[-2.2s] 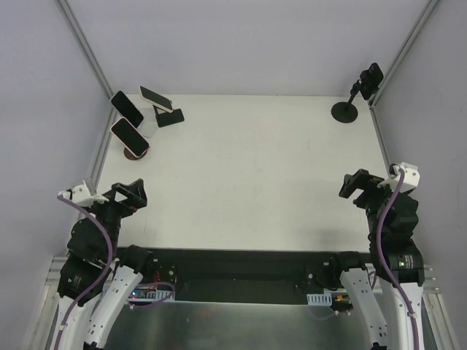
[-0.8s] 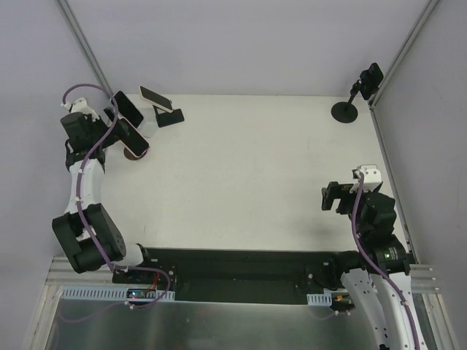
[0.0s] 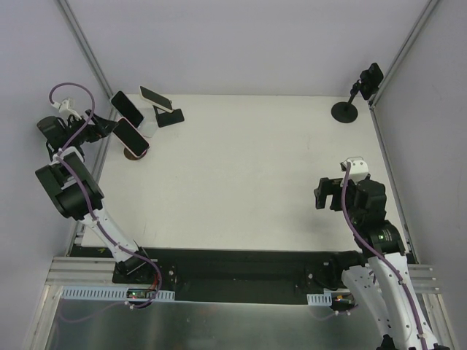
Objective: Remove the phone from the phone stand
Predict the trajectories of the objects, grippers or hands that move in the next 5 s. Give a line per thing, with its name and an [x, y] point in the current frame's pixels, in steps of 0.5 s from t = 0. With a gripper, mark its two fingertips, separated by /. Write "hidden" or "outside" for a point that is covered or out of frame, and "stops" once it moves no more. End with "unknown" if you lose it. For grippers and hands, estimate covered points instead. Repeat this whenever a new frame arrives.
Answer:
phone with pink case: [130, 136] [130, 136] [130, 136] [130, 133] [138, 126] [180, 132] [233, 154] [249, 159] [252, 159] [275, 154] [305, 158]
robot's left gripper: [105, 125]/[116, 121] [115, 129]/[120, 127] [121, 126]/[123, 125] [123, 125]/[123, 125] [119, 113]/[120, 113] [173, 115]/[174, 114] [229, 145]/[230, 145] [241, 143]/[241, 142] [244, 145]/[244, 145] [231, 146]/[237, 142] [188, 155]/[208, 157]
robot's right gripper: [316, 190]/[342, 187] [316, 189]/[342, 187] [315, 189]/[341, 187] [317, 189]/[343, 186] [318, 189]/[345, 187] [298, 186]/[320, 181] [269, 175]/[281, 174] [259, 169]/[266, 171] [255, 165]/[256, 165] [274, 162]/[274, 163] [316, 163]/[317, 165]

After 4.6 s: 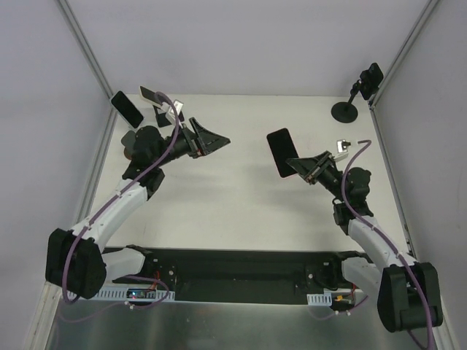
phone with pink case: [284, 153] [312, 160] [315, 157] [312, 160] stops
robot's left gripper: [220, 142]/[229, 139] [181, 163]/[202, 165] [176, 170]/[198, 171] [176, 172]/[199, 172] [177, 170]/[200, 171] [174, 168]/[198, 170] [165, 155]/[191, 157] [134, 130]/[160, 128] [126, 101]/[149, 93] [134, 102]/[149, 90] [141, 94]/[152, 85]
robot's right gripper: [287, 159]/[287, 159] [321, 166]/[321, 167] [317, 159]/[317, 160] [312, 164]/[314, 170] [311, 162]/[317, 175] [319, 169]/[334, 183] [325, 156]/[348, 164] [316, 150]/[338, 151] [315, 163]/[336, 164] [318, 170]/[340, 173] [319, 172]/[341, 176]

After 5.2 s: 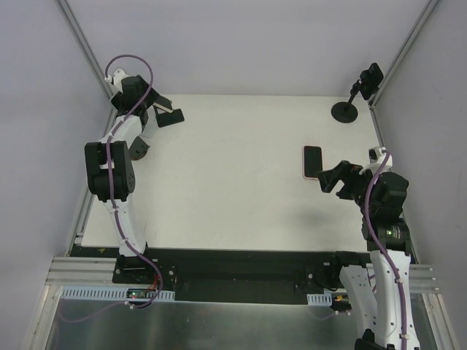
phone with cream case: [156, 99] [156, 99] [155, 92] [151, 79] [186, 111] [232, 148] [245, 163] [247, 165] [254, 164] [272, 163] [278, 162]
robot's left gripper: [143, 99]/[153, 90] [149, 94]/[150, 92] [148, 91]/[150, 90] [142, 76]/[143, 74] [175, 103]/[176, 102] [222, 136]/[222, 136] [239, 151]/[239, 152] [239, 151]/[239, 152] [224, 149]/[232, 155] [188, 162]/[207, 171] [174, 175]/[197, 182]
robot's right gripper: [319, 173]/[341, 176] [319, 174]/[341, 178] [319, 177]/[341, 180] [315, 175]/[337, 177] [302, 173]/[318, 173] [277, 176]/[286, 172] [256, 179]/[262, 173] [247, 175]/[248, 175] [256, 174]/[256, 173] [276, 176]/[277, 176] [279, 168]/[280, 169]

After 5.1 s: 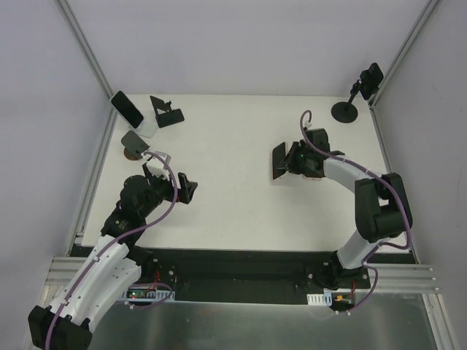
robot's left gripper: [174, 175]/[197, 182] [174, 175]/[197, 183] [175, 176]/[197, 183] [175, 176]/[198, 183] [175, 176]/[198, 183] [170, 168]/[194, 172] [143, 134]/[169, 130] [112, 109]/[133, 100] [105, 102]/[119, 96] [112, 102]/[121, 97] [118, 96]/[119, 96]
robot's right gripper: [279, 167]/[280, 168] [281, 166]/[282, 167] [280, 167]/[286, 170] [280, 165]/[292, 171] [283, 169]/[302, 178] [297, 156]/[320, 160] [317, 158]/[343, 160] [308, 172]/[332, 171] [306, 174]/[330, 174] [306, 168]/[330, 168] [306, 167]/[330, 168]

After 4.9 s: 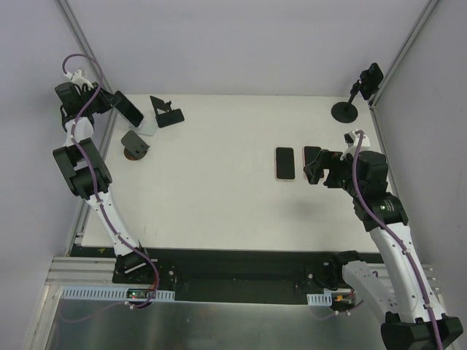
phone with clear case: [127, 109] [126, 106] [135, 102] [170, 118] [211, 149] [232, 162] [239, 161] [239, 161] [246, 163] [256, 164] [255, 163]
robot's left gripper: [117, 97]/[119, 96] [117, 95]/[118, 95] [117, 82]/[118, 81] [162, 104]/[163, 104] [204, 135]/[205, 135] [225, 146]/[226, 146] [232, 144]/[233, 144] [229, 144]/[233, 145] [201, 142]/[220, 149] [182, 170]/[205, 177] [176, 169]/[200, 176]
robot's right gripper: [306, 167]/[330, 168] [304, 167]/[327, 168] [300, 165]/[323, 165] [292, 170]/[312, 169] [272, 173]/[286, 172] [250, 174]/[258, 173] [245, 172]/[247, 172] [245, 172]/[245, 172] [248, 175]/[249, 175] [262, 174]/[263, 175] [254, 167]/[255, 168]

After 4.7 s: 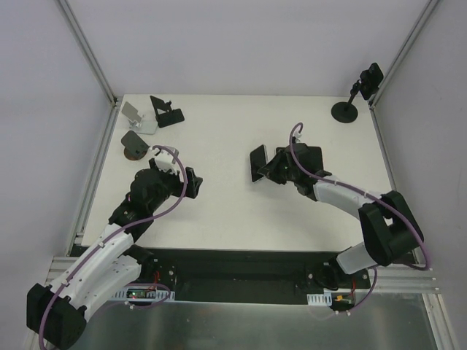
robot's right gripper: [259, 171]/[260, 172] [253, 169]/[254, 169] [253, 170]/[254, 171] [253, 172]/[261, 177] [253, 169]/[269, 176] [245, 182]/[266, 183] [232, 193]/[253, 191] [235, 190]/[256, 188] [238, 188]/[259, 187] [240, 183]/[261, 182] [268, 145]/[291, 142]

